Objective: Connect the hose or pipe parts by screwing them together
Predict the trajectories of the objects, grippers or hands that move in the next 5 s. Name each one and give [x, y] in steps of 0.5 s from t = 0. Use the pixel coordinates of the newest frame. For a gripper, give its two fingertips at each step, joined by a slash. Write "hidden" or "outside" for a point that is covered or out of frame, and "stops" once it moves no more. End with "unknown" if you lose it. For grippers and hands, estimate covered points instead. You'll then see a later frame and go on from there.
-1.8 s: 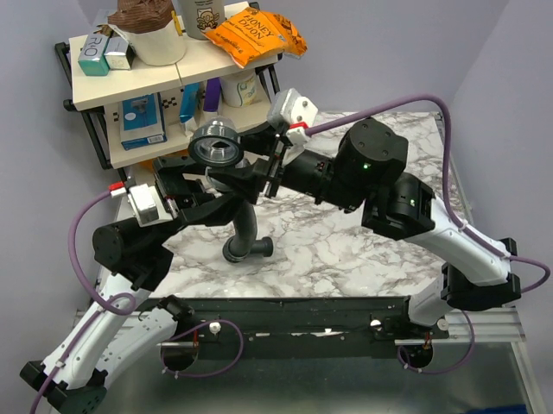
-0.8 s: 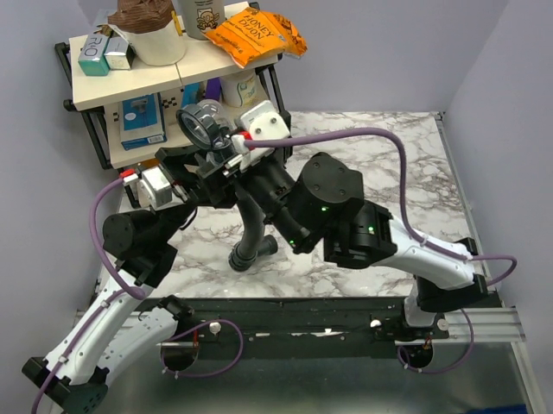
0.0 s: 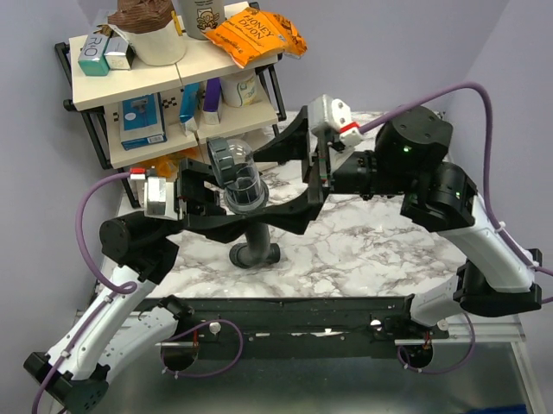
clear elbow pipe with grey collar: [237, 173] [241, 170] [257, 162] [235, 131] [227, 120] [231, 124] [255, 151] [248, 157] [250, 161] [251, 164] [254, 166]
grey corrugated hose with tee fitting: [254, 232] [254, 232] [245, 223] [245, 210] hidden [245, 205] [254, 216] [273, 217] [269, 217] stops
robot's left gripper: [262, 175]/[266, 211] [264, 176]/[267, 212] [264, 169]/[273, 203] [248, 144]/[266, 172] [236, 135]/[259, 160] [236, 136]/[258, 159] [264, 162]/[275, 194] [267, 165]/[276, 196] [266, 169]/[275, 201] stops
robot's right gripper: [246, 211]/[248, 157] [230, 200]/[227, 171] [236, 186]/[245, 161] [221, 147]/[246, 131] [226, 122]/[261, 118] [233, 145]/[276, 105] [256, 199]/[268, 149] [245, 195]/[253, 148] [249, 192]/[263, 153] [239, 197]/[247, 156] [247, 188]/[252, 154]

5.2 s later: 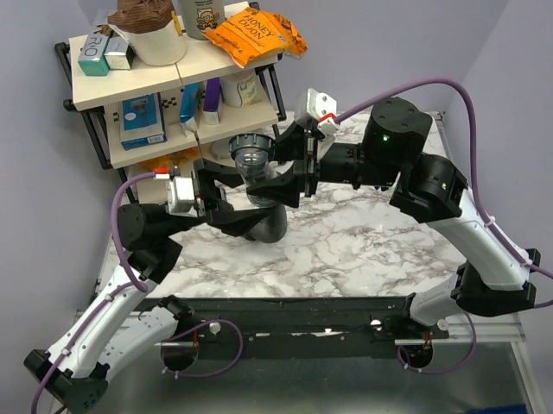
clear elbow pipe with grey collar: [256, 166] [272, 150] [291, 147] [289, 146] [274, 162] [262, 166] [261, 166] [258, 166] [256, 163] stops
grey corrugated hose with tee fitting: [267, 217] [271, 199] [274, 193] [273, 204] [270, 221] [263, 223] [261, 218] [259, 220] stops
robot's left gripper: [267, 173]/[275, 206] [265, 167]/[276, 195] [258, 161]/[258, 161] [259, 171]/[273, 213] [270, 170]/[278, 210] [269, 171]/[274, 213] [269, 177]/[273, 219] [271, 180]/[274, 213] [271, 184]/[274, 211] [269, 178]/[272, 211] [268, 178]/[271, 208]
robot's right gripper: [248, 186]/[253, 156] [254, 171]/[266, 146] [264, 171]/[282, 154] [274, 154]/[290, 133] [260, 180]/[269, 153] [246, 185]/[254, 158] [247, 183]/[255, 156] [243, 185]/[251, 158] [242, 183]/[250, 156] stops

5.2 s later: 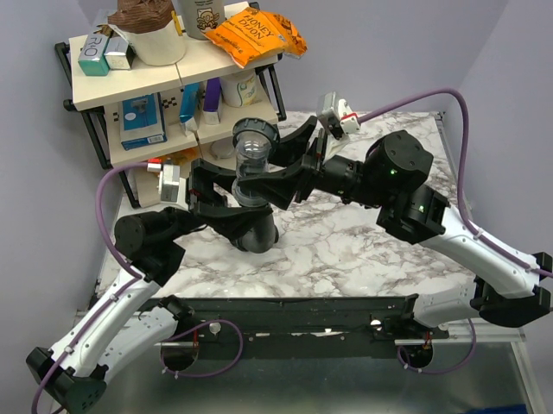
clear elbow pipe with grey collar: [253, 160] [253, 148] [252, 136] [243, 124] [249, 135] [260, 161] [261, 173] [261, 173] [261, 164] [255, 145] [246, 132]
grey corrugated hose with tee fitting: [256, 222] [254, 207] [253, 192] [247, 183] [249, 188] [258, 211] [261, 224] [260, 226] [260, 223] [253, 206] [245, 190]
robot's left gripper: [266, 175]/[271, 205] [259, 159]/[271, 185] [250, 150]/[267, 172] [239, 141]/[259, 158] [242, 143]/[261, 161] [267, 174]/[272, 203] [265, 182]/[268, 213] [265, 182]/[268, 213] [265, 175]/[271, 203] [252, 150]/[267, 172] [247, 144]/[264, 163]
robot's right gripper: [239, 179]/[248, 154] [240, 161]/[259, 141] [236, 143]/[265, 135] [228, 131]/[281, 125] [288, 151]/[322, 116] [266, 208]/[279, 161] [257, 212]/[261, 162] [239, 206]/[239, 175] [238, 191]/[243, 163] [226, 154]/[249, 137] [226, 139]/[261, 130]

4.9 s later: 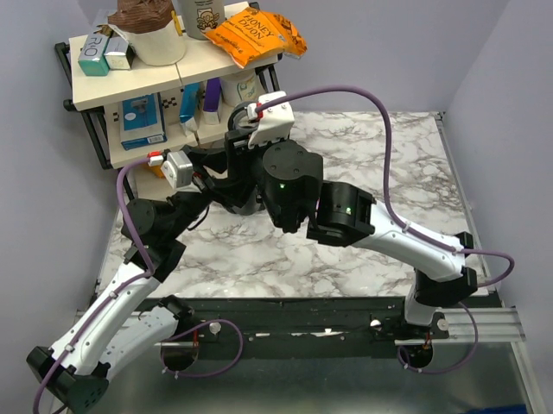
clear elbow pipe with grey collar: [246, 132] [245, 131] [249, 145] [253, 159] [256, 166] [254, 149] [232, 131] [218, 121] [227, 128] [253, 155] [257, 163]
grey corrugated hose with tee fitting: [245, 190] [246, 189] [251, 200] [255, 211] [257, 218] [247, 207] hidden hidden [242, 192] [252, 208] [256, 215]
robot's left gripper: [247, 144]/[265, 164] [242, 141]/[261, 160] [263, 169]/[270, 197] [266, 178]/[270, 208] [265, 173]/[270, 201] [256, 152]/[270, 176] [240, 139]/[259, 158] [235, 137]/[256, 154] [232, 136]/[252, 152] [265, 169]/[272, 196] [268, 177]/[272, 206]
robot's right gripper: [230, 138]/[259, 131] [246, 162]/[279, 136] [277, 186]/[289, 142] [252, 198]/[249, 158] [248, 186]/[248, 154] [235, 157]/[250, 134] [218, 125]/[249, 116] [215, 122]/[247, 114] [251, 158]/[281, 115] [259, 191]/[268, 144] [239, 190]/[242, 165]

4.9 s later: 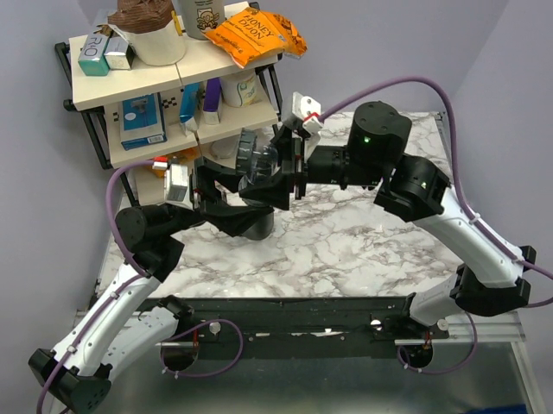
clear elbow pipe with grey collar: [257, 163] [257, 161] [247, 131] [241, 121] [233, 121] [230, 127] [248, 156] [253, 168] [247, 156] [254, 129] [268, 119]
grey corrugated hose with tee fitting: [256, 216] [257, 215] [249, 202] [242, 195] [237, 186] [237, 185] [254, 212] [258, 220] [259, 214] [257, 194] [262, 192]
robot's left gripper: [268, 177]/[272, 206] [266, 173]/[273, 201] [248, 147]/[265, 170] [246, 145]/[265, 165] [240, 142]/[261, 161] [232, 138]/[254, 154] [263, 171]/[270, 200] [268, 183]/[272, 213] [267, 178]/[273, 207] [248, 148]/[265, 169] [242, 146]/[244, 148]
robot's right gripper: [240, 192]/[244, 163] [240, 185]/[245, 160] [222, 149]/[241, 131] [226, 135]/[252, 127] [219, 133]/[245, 125] [262, 135]/[294, 109] [263, 192]/[272, 150] [241, 200]/[240, 169] [240, 194]/[240, 168] [232, 148]/[249, 130] [227, 165]/[246, 149]

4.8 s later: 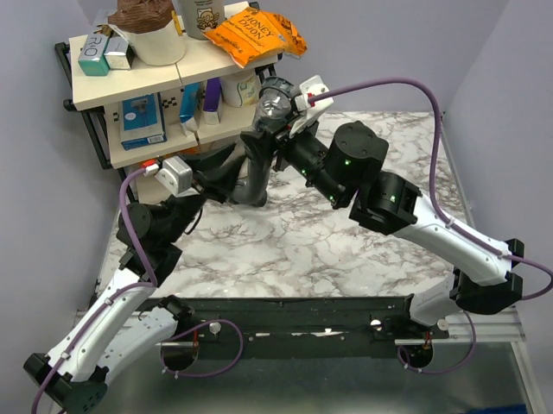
clear elbow pipe with grey collar: [273, 108] [259, 137] [264, 126] [255, 128] [243, 134] [240, 136] [240, 138] [240, 141] [238, 144] [246, 144] [257, 130]
grey corrugated hose with tee fitting: [254, 173] [275, 221] [288, 234] [278, 224] [263, 207] [259, 204] [258, 205] [257, 205] [256, 208] [259, 206] [260, 196]
robot's left gripper: [237, 142]/[247, 150] [246, 150]/[267, 183] [268, 180]/[275, 221] [245, 147]/[260, 178] [250, 156]/[266, 186] [253, 162]/[267, 192] [249, 166]/[260, 199] [252, 165]/[262, 194] [254, 167]/[263, 193] [257, 169]/[267, 196] [247, 158]/[263, 182]
robot's right gripper: [241, 136]/[262, 122] [241, 168]/[259, 149] [246, 154]/[266, 135] [235, 113]/[255, 93] [225, 157]/[238, 137] [222, 169]/[232, 149] [223, 169]/[233, 149] [221, 172]/[230, 152] [218, 175]/[227, 155] [224, 177]/[237, 158] [236, 150]/[261, 142]

